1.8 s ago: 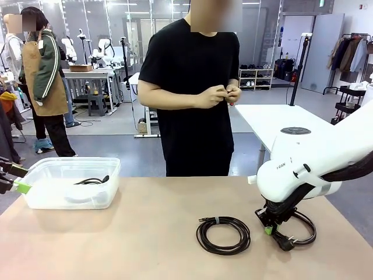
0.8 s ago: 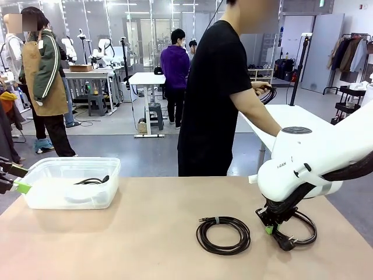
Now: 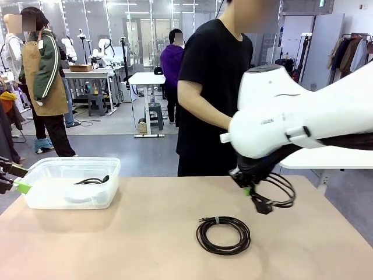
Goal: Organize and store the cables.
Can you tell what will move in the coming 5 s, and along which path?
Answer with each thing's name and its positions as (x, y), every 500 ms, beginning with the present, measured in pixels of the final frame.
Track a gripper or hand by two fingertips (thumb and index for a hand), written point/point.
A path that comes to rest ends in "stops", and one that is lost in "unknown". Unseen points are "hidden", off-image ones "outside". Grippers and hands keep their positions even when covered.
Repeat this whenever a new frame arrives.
coiled black power cord with plug: (272, 191) (220, 195) (181, 211) (174, 218) (167, 225) (161, 230) stops
small coiled black USB cable: hidden hidden (226, 120) (223, 117) (220, 114) (217, 111) (217, 112) (215, 111) (214, 106) (214, 101) (214, 101)
hand on the left: outside outside (214, 104)/(216, 104) (212, 102)/(215, 103) (211, 100)/(214, 102) (210, 99)/(213, 101) (210, 99)/(214, 103) (211, 97)/(214, 101) (211, 92)/(214, 95) (210, 88)/(213, 90) (209, 89)/(212, 92)
hand on the right: outside outside (226, 110)/(229, 113) (223, 107)/(224, 111) (219, 103)/(220, 108) (217, 101)/(216, 106) (219, 100)/(218, 105) (217, 98)/(216, 103) (214, 92)/(213, 96) (213, 85)/(213, 89) (212, 86)/(212, 91)
robot's left gripper: (28, 190)/(26, 174) (28, 190)/(26, 174) (28, 190)/(26, 174) (28, 190)/(26, 174) (28, 190)/(26, 174) (28, 190)/(26, 174) (28, 190)/(26, 174) (49, 190)/(46, 176) (94, 187)/(86, 176) (134, 195)/(117, 185) (143, 208)/(120, 198)
robot's right gripper: (253, 193)/(248, 194) (196, 195)/(191, 196) (164, 212)/(159, 214) (147, 226)/(142, 229) (153, 227)/(132, 236) (160, 214)/(134, 222) (188, 197)/(164, 203) (239, 188)/(220, 193) (283, 186)/(269, 192) (320, 178)/(312, 185) (349, 191)/(348, 200)

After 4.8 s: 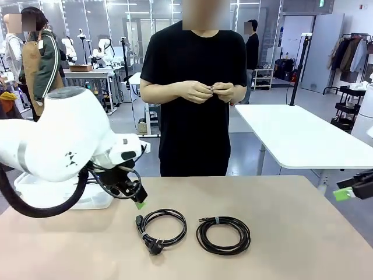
small coiled black USB cable: (214, 101) (214, 101) (213, 101) (213, 101) (214, 101) (216, 102) (221, 106) (227, 117) (227, 128) (225, 140) (233, 155)
hand on the left: (209, 89)/(213, 92) (209, 89)/(212, 91) (207, 86)/(210, 88) (206, 85)/(209, 87) (207, 86)/(209, 88) (214, 85)/(214, 91) (222, 93)/(223, 97) (225, 108)/(227, 112) (224, 123)/(224, 128) (220, 137)/(217, 143) (212, 146)/(207, 155)
hand on the right: (213, 86)/(213, 90) (211, 87)/(212, 91) (210, 86)/(211, 91) (210, 85)/(210, 91) (210, 85)/(210, 90) (215, 87)/(215, 91) (224, 90)/(225, 96) (228, 104)/(229, 112) (228, 121)/(232, 128) (227, 137)/(234, 142) (238, 153)/(248, 156)
robot's left gripper: (140, 204)/(118, 193) (147, 207)/(123, 198) (147, 207)/(123, 198) (148, 209)/(124, 200) (148, 218)/(122, 212) (153, 218)/(124, 222) (157, 223)/(129, 231) (156, 228)/(129, 238) (147, 238)/(139, 241) (143, 239)/(143, 239) (146, 232)/(141, 234)
robot's right gripper: (337, 187)/(334, 196) (365, 194)/(365, 203) (359, 195)/(359, 204) stops

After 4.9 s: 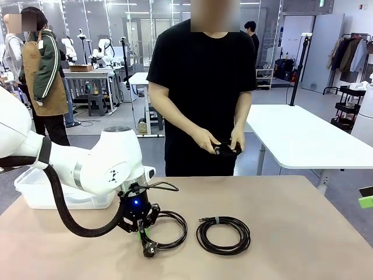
coiled black power cord with plug: (163, 232) (154, 217) (150, 212) (145, 208) (108, 187) (70, 167) (75, 165) (79, 166) (80, 176) (79, 185) (79, 185)
small coiled black USB cable: (227, 149) (257, 176) (274, 203) (277, 215) stops
hand on the left: (220, 143)/(215, 153) (179, 157)/(175, 163) (166, 157)/(163, 161) (170, 155)/(168, 160) (178, 164)/(176, 168) (182, 173)/(180, 177) (173, 175)/(170, 180) (171, 176)/(168, 180) (178, 171)/(176, 175) (178, 167)/(177, 171) (169, 166)/(167, 170)
hand on the right: (232, 148)/(241, 151) (264, 171)/(276, 174) (281, 199)/(295, 203) (275, 188)/(284, 192) (254, 165)/(257, 169) (249, 159)/(251, 163) (240, 156)/(242, 159) (237, 159)/(238, 162) (240, 166)/(240, 170) (239, 167)/(240, 170) (229, 166)/(230, 170)
robot's left gripper: (146, 235)/(141, 237) (137, 212)/(131, 213) (133, 210)/(127, 211) (131, 209)/(125, 210) (94, 181)/(89, 181) (57, 162)/(53, 162) (62, 158)/(58, 159) (67, 165)/(63, 165) (70, 170)/(60, 171) (72, 166)/(57, 168) (74, 164)/(53, 167)

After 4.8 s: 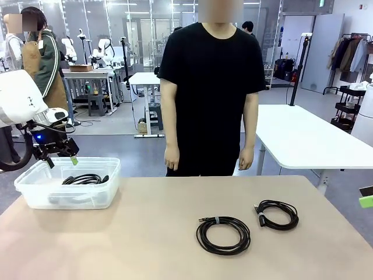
hand on the left: (177, 166)/(175, 170) (157, 166)/(156, 170) (139, 169)/(138, 173) (148, 169)/(146, 173) (156, 170)/(154, 173) (159, 170)/(157, 174) (150, 172)/(148, 175) (140, 173)/(138, 177) (140, 174)/(138, 177) (142, 174)/(140, 177) (144, 173)/(142, 177)
hand on the right: (240, 166)/(241, 170) (213, 166)/(213, 170) (197, 167)/(199, 171) (202, 169)/(204, 173) (212, 170)/(214, 173) (218, 169)/(220, 173) (209, 171)/(211, 173) (200, 172)/(203, 175) (200, 173)/(203, 176) (202, 173)/(205, 176) (203, 173)/(206, 176)
robot's left gripper: (74, 164)/(53, 166) (74, 164)/(52, 167) (74, 164)/(52, 167) (74, 164)/(52, 167) (67, 147)/(47, 149) (20, 168)/(10, 165) outside outside stops
robot's right gripper: (361, 194)/(361, 203) (361, 194)/(361, 203) (361, 194)/(361, 203) (361, 194)/(361, 203) (361, 194)/(361, 203) (361, 194)/(360, 204) (361, 194)/(360, 203) (361, 194)/(360, 203) (361, 194)/(360, 203) (350, 191)/(348, 202) (314, 183)/(307, 193)

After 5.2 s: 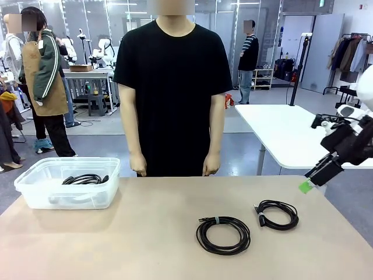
large coil of thin black cable: (223, 236) (223, 236) (223, 236) (223, 236) (223, 236) (223, 236) (223, 236) (223, 236) (222, 234) (216, 220) (196, 209)
robot's right gripper: (308, 179)/(301, 190) (303, 175)/(298, 187) (302, 177)/(297, 189) (272, 177)/(270, 194) (230, 187)/(230, 206) (218, 201)/(222, 219) (219, 209)/(222, 228) (219, 221)/(219, 223) (219, 220)/(219, 222) (217, 206)/(218, 208) (199, 189)/(199, 191)

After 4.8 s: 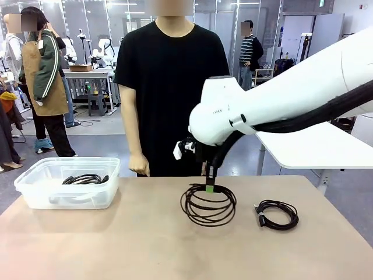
large coil of thin black cable: (209, 205) (176, 214) (157, 228) (154, 233) stops
robot's left gripper: outside outside outside outside outside (10, 193)/(21, 177) (75, 185)/(81, 167) (131, 188)/(133, 167) (150, 203)/(153, 182) (156, 213)/(158, 193) (158, 221)/(159, 202)
robot's right gripper: (211, 190)/(211, 192) (179, 197)/(178, 199) (164, 211)/(163, 213) (164, 210)/(157, 221) (168, 204)/(160, 218) (191, 187)/(182, 203) (242, 182)/(238, 200) (294, 184)/(293, 204) (332, 183)/(335, 204) (362, 183)/(367, 207) (364, 186)/(370, 210)

